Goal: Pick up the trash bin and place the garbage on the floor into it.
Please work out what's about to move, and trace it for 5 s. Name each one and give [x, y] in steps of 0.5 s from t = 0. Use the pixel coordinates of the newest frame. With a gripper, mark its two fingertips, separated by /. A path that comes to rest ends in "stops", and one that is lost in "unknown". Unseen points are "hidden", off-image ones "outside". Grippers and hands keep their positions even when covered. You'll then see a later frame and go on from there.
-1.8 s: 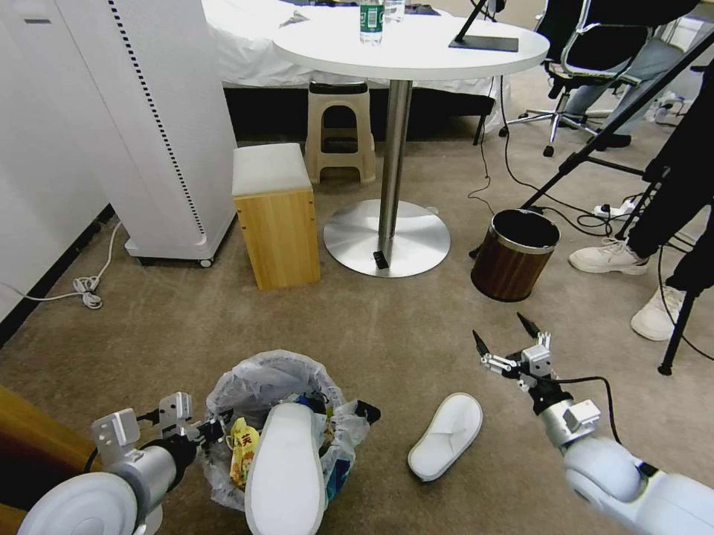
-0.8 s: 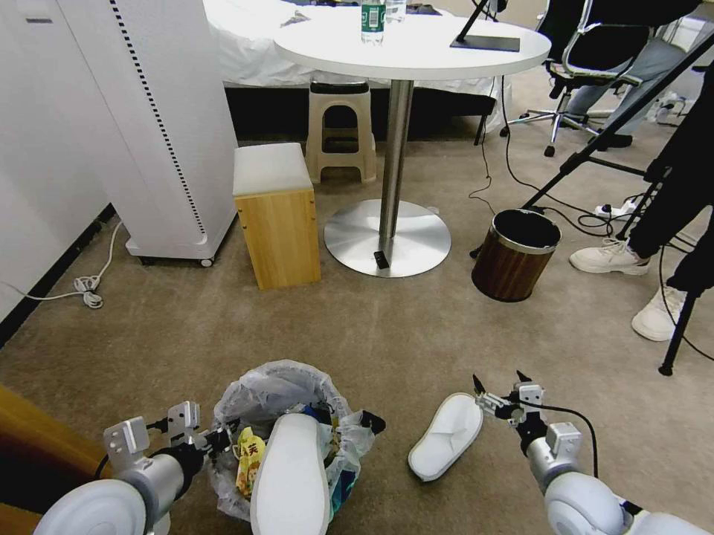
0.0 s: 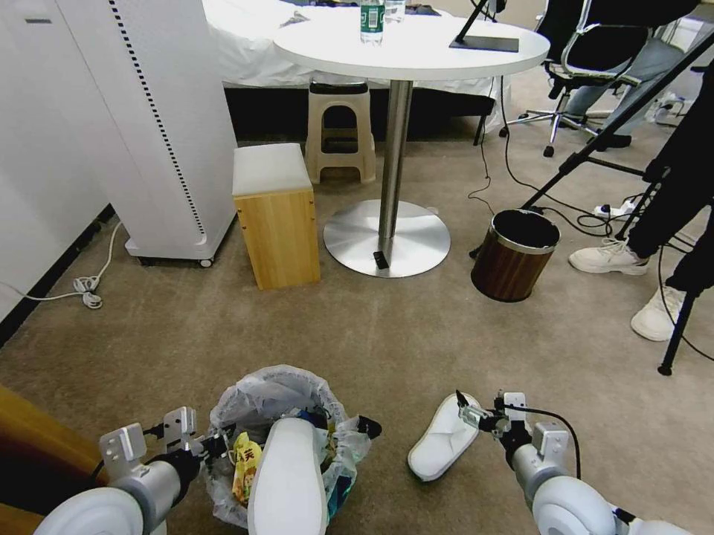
robot's right gripper: [502, 397]/[458, 397] [523, 429]/[477, 431] [510, 448]/[465, 445] [483, 443]/[442, 434] [476, 443]/[438, 432] [478, 427]/[439, 414] [486, 420]/[449, 405] [495, 428]/[460, 414] [492, 435]/[457, 423] [490, 441]/[455, 430] [483, 441]/[448, 430]

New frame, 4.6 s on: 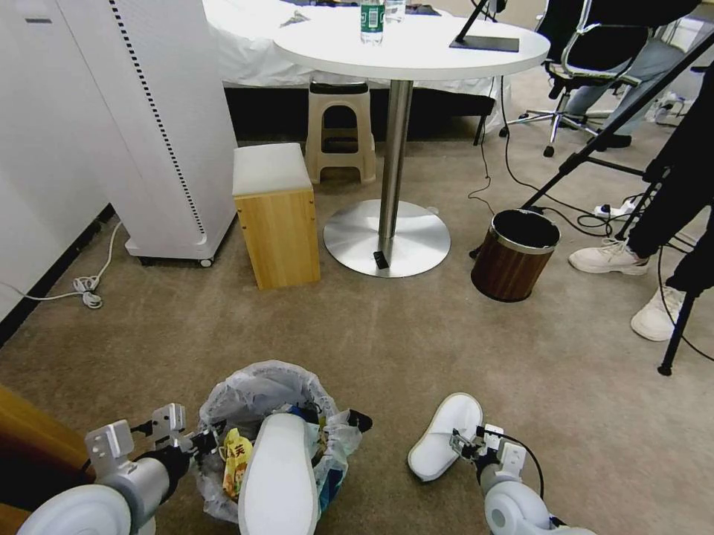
white slipper: [446, 436] [446, 436] [446, 436] [446, 436] [446, 436] [446, 436] [446, 436] [448, 437] [459, 432] [471, 414] [469, 356]
robot's right gripper: [488, 442]/[454, 430] [482, 440]/[448, 429] [477, 438]/[444, 427] [467, 435]/[436, 424] [464, 428]/[435, 418] [469, 420]/[441, 409] [467, 423]/[450, 417] [461, 423]/[461, 423] [469, 417]/[469, 417] [477, 393]/[477, 393] [471, 329]/[471, 329]

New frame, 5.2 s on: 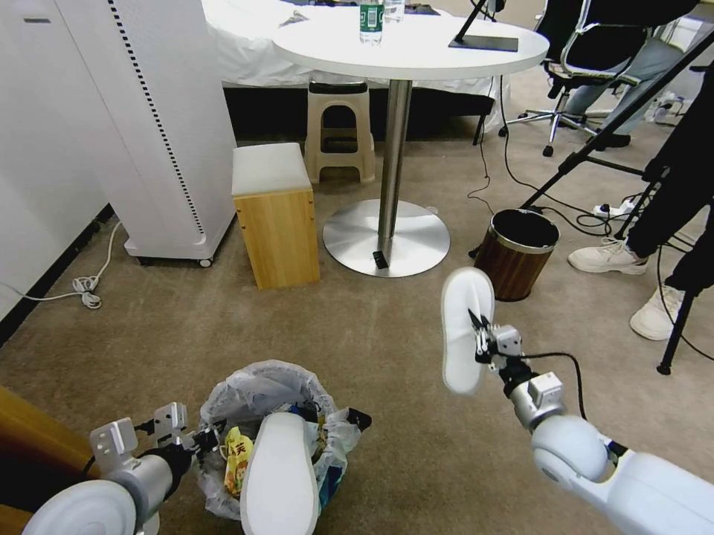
trash bin with plastic liner: [276, 442] [278, 445] [283, 449] [288, 451] [292, 450] [292, 450] [293, 449] [295, 448] [292, 448] stops
white slipper: [467, 329] [437, 294] [419, 275] [364, 261] [318, 276] [292, 288] [282, 324] [272, 350] [261, 352] [267, 345] [274, 340]
white slipper: [280, 484] [282, 487] [287, 492] [289, 495] [295, 494] [295, 493] [295, 491] [297, 490] [295, 490] stops
yellow snack wrapper: [239, 460] [241, 463] [245, 466] [249, 468] [254, 467] [254, 466] [255, 465] [257, 463] [254, 463] stops
robot's left gripper: [226, 426]/[226, 426] [228, 429]/[229, 429] [235, 430]/[235, 430] [238, 432]/[238, 432] [244, 430]/[244, 430] [243, 428]/[244, 428] [243, 427]/[244, 427] [247, 427]/[247, 427] [244, 427]/[244, 427] stops
robot's right gripper: [467, 305]/[467, 305] [440, 276]/[440, 276] [424, 262]/[424, 262] [369, 249]/[368, 250] [326, 263]/[326, 263] [303, 269]/[303, 269] [294, 307]/[294, 307] [279, 321]/[279, 321] [271, 325]/[271, 325] [293, 317]/[293, 317] [296, 315]/[296, 315]

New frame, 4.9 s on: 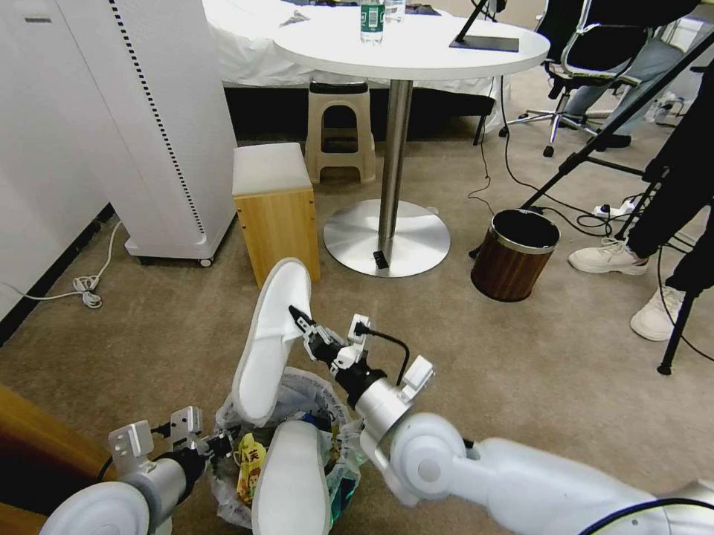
trash bin with plastic liner: [288, 450] [293, 448] [298, 446] [298, 443] [296, 439] [292, 436] [290, 435] [289, 434] [289, 433] [292, 430] [295, 429]
white slipper: [272, 340] [282, 340] [292, 340] [282, 350] [259, 366] [241, 381] [247, 387] [253, 392] [263, 387] [278, 372] [286, 370]
white slipper: [291, 494] [296, 491] [301, 488] [302, 486] [301, 483] [301, 481] [302, 480] stops
yellow snack wrapper: [251, 467] [257, 464] [262, 462] [263, 460] [262, 458] [259, 456] [258, 455] [258, 455] [258, 455] [261, 454] [264, 454]
robot's left gripper: [240, 431]/[240, 431] [243, 425]/[243, 425] [250, 425]/[251, 425] [251, 424]/[251, 424] [251, 421]/[251, 421] [245, 416]/[246, 416] [244, 418]/[245, 418] [243, 416]/[243, 416] [242, 415]/[243, 415] [246, 415]/[246, 415] [249, 415]/[250, 414]
robot's right gripper: [292, 309]/[292, 309] [306, 328]/[305, 328] [299, 318]/[298, 318] [286, 329]/[286, 329] [259, 341]/[259, 342] [244, 367]/[244, 367] [254, 360]/[254, 360] [261, 367]/[260, 368] [270, 370]/[269, 370] [282, 346]/[281, 346] [293, 348]/[292, 348]

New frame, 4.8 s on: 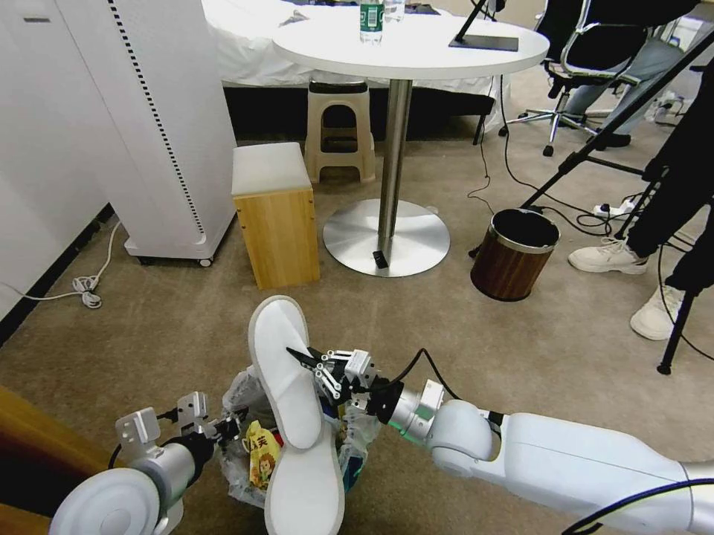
trash bin with plastic liner: [295, 429] [296, 429] [296, 429] [293, 427] [291, 425] [279, 416] [269, 408] [269, 405] [275, 408] [281, 412] [287, 416]
white slipper: [286, 370] [286, 371] [278, 376] [276, 374] [274, 373] [261, 365] [249, 356] [248, 354] [253, 358] [258, 362] [266, 365]
white slipper: [305, 476] [306, 476] [306, 476] [304, 475] [303, 474] [291, 459] [280, 438] [279, 427] [285, 429] [291, 430] [299, 432]
yellow snack wrapper: [263, 454] [264, 454] [264, 453] [262, 450] [259, 447] [248, 437] [239, 424] [239, 418] [244, 421] [250, 424] [257, 427]
robot's left gripper: [248, 414]/[248, 414] [249, 414]/[249, 414] [249, 413]/[250, 413] [249, 412]/[250, 411] [246, 409]/[246, 409] [233, 404]/[233, 404] [226, 396]/[226, 396] [226, 398]/[226, 398] [234, 399]/[235, 399] [238, 405]/[238, 405] [245, 416]/[252, 410]
robot's right gripper: [291, 351]/[291, 351] [295, 352]/[291, 358] [305, 338]/[285, 373] [318, 333]/[288, 385] [335, 331]/[304, 380] [375, 318]/[343, 363] [400, 310]/[367, 354] stops

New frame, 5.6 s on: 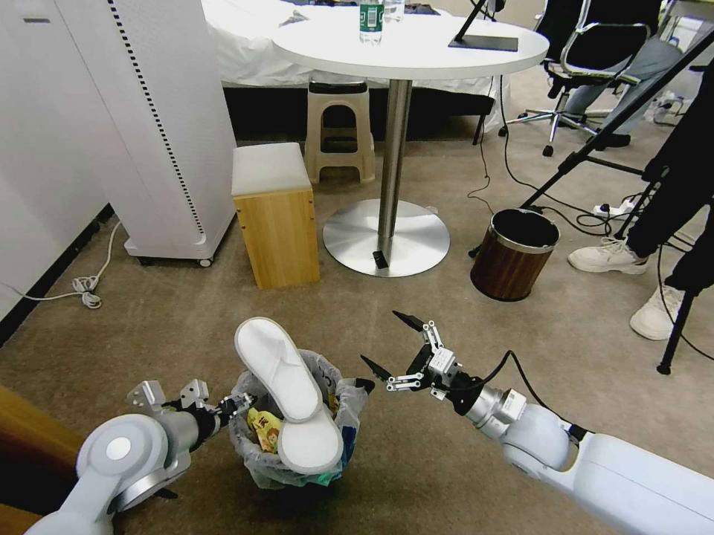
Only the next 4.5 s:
robot's left gripper: [233, 419]/[259, 399] [208, 405]/[250, 383] [187, 369]/[233, 355] [152, 340]/[205, 331] [130, 337]/[190, 329] [118, 336]/[183, 330] [139, 347]/[200, 339] [137, 347]/[199, 339] [133, 347]/[196, 338] [140, 344]/[202, 336]
robot's right gripper: [394, 315]/[363, 360] [404, 304]/[370, 346] [455, 235]/[409, 258] [553, 215]/[500, 213] [621, 222]/[562, 214] [672, 247]/[601, 236] [604, 292]/[547, 280] [560, 319]/[514, 312] [558, 320]/[512, 311] [566, 321]/[517, 311]

